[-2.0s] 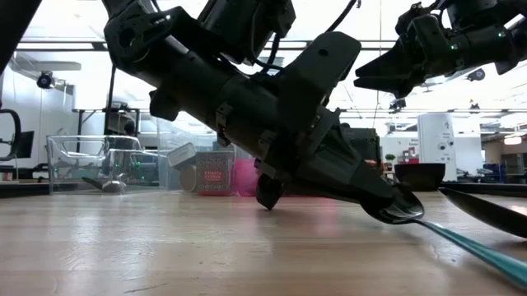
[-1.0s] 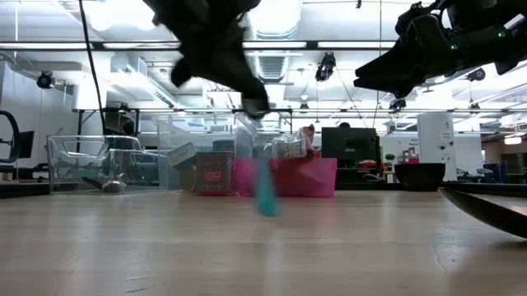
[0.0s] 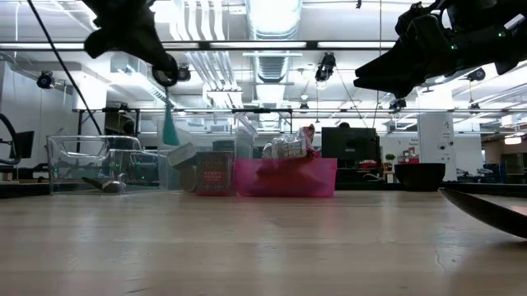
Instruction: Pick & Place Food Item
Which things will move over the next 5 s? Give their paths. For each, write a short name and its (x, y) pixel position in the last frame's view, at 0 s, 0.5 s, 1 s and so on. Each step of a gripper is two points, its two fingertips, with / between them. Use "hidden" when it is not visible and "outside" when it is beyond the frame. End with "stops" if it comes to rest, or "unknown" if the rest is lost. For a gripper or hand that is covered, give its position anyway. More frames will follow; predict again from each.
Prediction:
teal-handled spoon: (168, 106) (141, 95) (116, 93) (105, 131) (110, 154) (114, 158) (115, 167) (114, 175) stops
robot's left gripper: (170, 68)/(170, 68) (132, 40)/(132, 40) (104, 53)/(104, 53) (107, 94)/(107, 94) (112, 117)/(112, 117) (114, 128)/(115, 128) (112, 128)/(117, 130) (114, 126)/(119, 127) (131, 106)/(137, 105) (172, 79)/(183, 69) (221, 60)/(226, 50)

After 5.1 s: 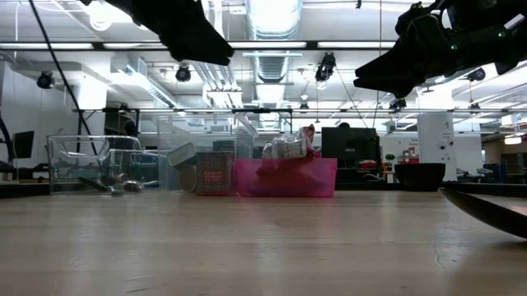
robot's left gripper: (228, 63)/(231, 54) (268, 80)/(255, 91) (317, 75)/(297, 109) (372, 84)/(351, 129) (439, 113)/(413, 175) (480, 133)/(448, 205) (465, 103)/(463, 147) (486, 91)/(496, 129) (489, 86)/(513, 111) (496, 129)/outside (466, 152)/(491, 184)

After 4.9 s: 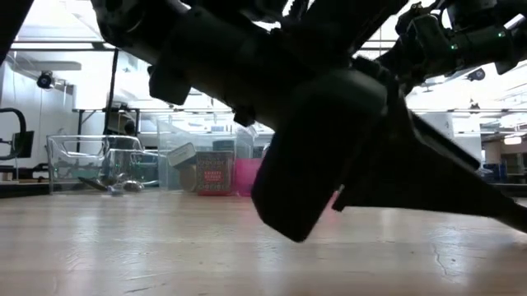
robot's left gripper: (477, 161)/(506, 197) (361, 66)/(359, 66) (203, 15)/outside (176, 33)/(156, 13) (176, 35)/(155, 15) (175, 41)/(153, 23) (175, 41)/(153, 23) (174, 42)/(153, 24) stops
robot's right gripper: (356, 73)/(355, 82) (356, 73)/(355, 82) (356, 73)/(355, 82) (356, 73)/(355, 82) (354, 65)/(354, 79) (356, 36)/(351, 58) (410, 26)/(388, 52) (471, 110)/(427, 121) (466, 206)/(423, 186) (458, 215)/(412, 192) (469, 199)/(430, 179)

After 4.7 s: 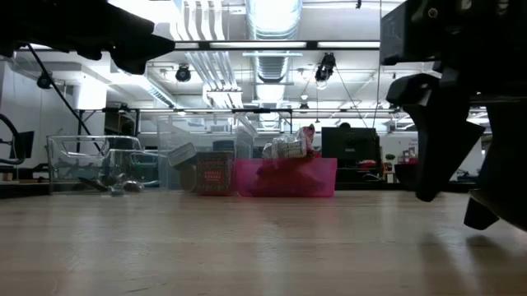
teal-handled spoon: (510, 208) (510, 208) (510, 208) (509, 222) (500, 231) (456, 217) (392, 188) (326, 187) (259, 200) (192, 214) (183, 215)
robot's right gripper: (464, 220)/(421, 196) (482, 166)/(443, 157) outside/(473, 168) (503, 207)/(451, 191) (466, 226)/(427, 208) (373, 210)/(365, 202) (299, 225)/(305, 215) (203, 206)/(224, 195) (166, 203)/(191, 193) (160, 167)/(183, 159) (207, 95)/(220, 93)

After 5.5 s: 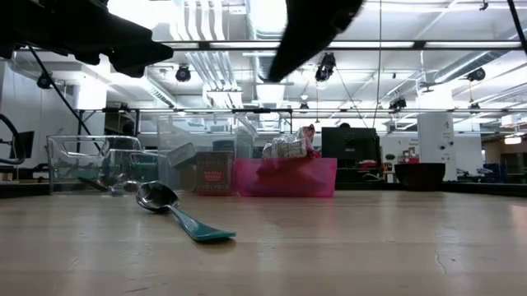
robot's left gripper: (172, 52)/(150, 37) (172, 52)/(150, 37) (172, 52)/(150, 37) (175, 41)/(159, 3) (152, 65)/(158, 32) (127, 128)/(145, 111) (131, 154)/(155, 139) (138, 182)/(158, 171) (144, 208)/(162, 191) (147, 209)/(161, 193) (156, 199)/(157, 198)
robot's right gripper: (271, 73)/(275, 73) (337, 84)/(328, 80) (338, 83)/(329, 79) (334, 80)/(326, 77) (330, 78)/(323, 76) (324, 74)/(318, 73) (320, 71)/(315, 71) (312, 66)/(308, 67) (309, 63)/(306, 65) (304, 60)/(302, 63) (303, 59)/(301, 63)

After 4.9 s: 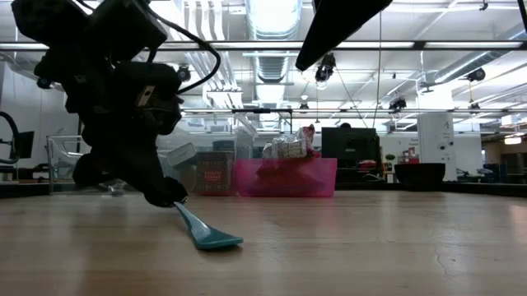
teal-handled spoon: (190, 215) (196, 213) (230, 155) (241, 108) (216, 78) (185, 70) (157, 79) (140, 97) (127, 120) (124, 143) (119, 162)
robot's left gripper: (154, 200)/(155, 199) (166, 191)/(166, 191) (188, 147)/(188, 147) (203, 90)/(203, 90) (179, 64)/(179, 64) (152, 44)/(152, 44) (126, 44)/(126, 44) (105, 56)/(105, 56) (95, 91)/(95, 91) (96, 115)/(96, 115) (95, 117)/(100, 116)
robot's right gripper: (304, 59)/(302, 63) (300, 56)/(299, 61) (299, 55)/(298, 60) (295, 52)/(295, 58) (294, 51)/(294, 57) (288, 48)/(291, 56) (267, 48)/(287, 64) stops

